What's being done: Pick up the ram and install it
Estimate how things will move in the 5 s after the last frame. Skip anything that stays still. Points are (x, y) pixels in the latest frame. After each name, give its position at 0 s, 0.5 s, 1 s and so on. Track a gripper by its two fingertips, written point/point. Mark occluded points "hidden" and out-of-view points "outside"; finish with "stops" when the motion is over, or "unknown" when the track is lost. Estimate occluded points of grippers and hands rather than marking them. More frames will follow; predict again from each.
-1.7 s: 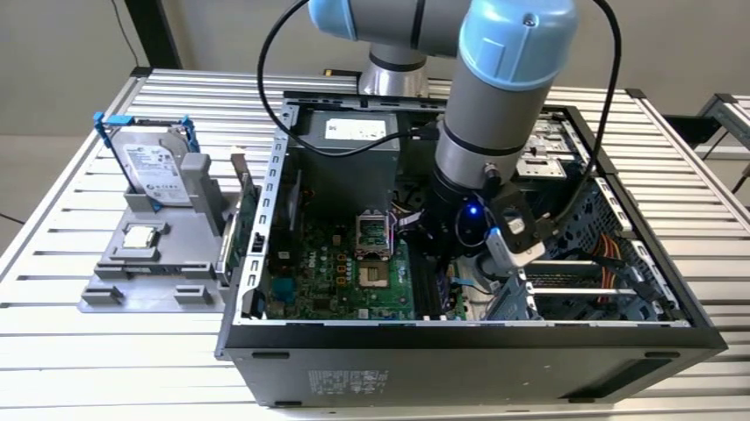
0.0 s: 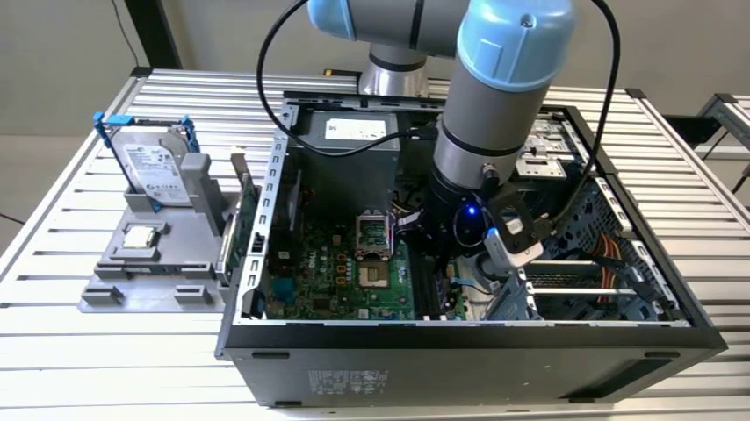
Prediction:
gripper: (438, 268)/(438, 268) (438, 268)/(438, 268) (438, 269)/(438, 269) (437, 270)/(437, 270) (471, 265)/(407, 264) (471, 265)/(407, 264) (473, 261)/(408, 259) (475, 255)/(409, 254) (478, 249)/(411, 247) (479, 246)/(411, 245) (443, 252)/(443, 252)

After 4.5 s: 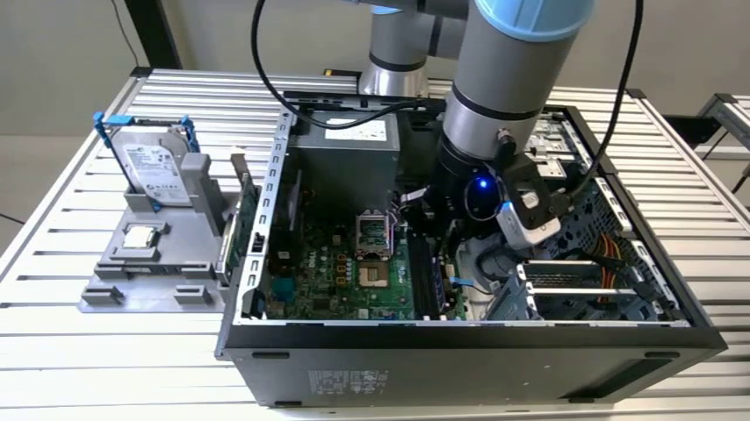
gripper: (479, 246)/(411, 245) (443, 252)/(443, 252) stops

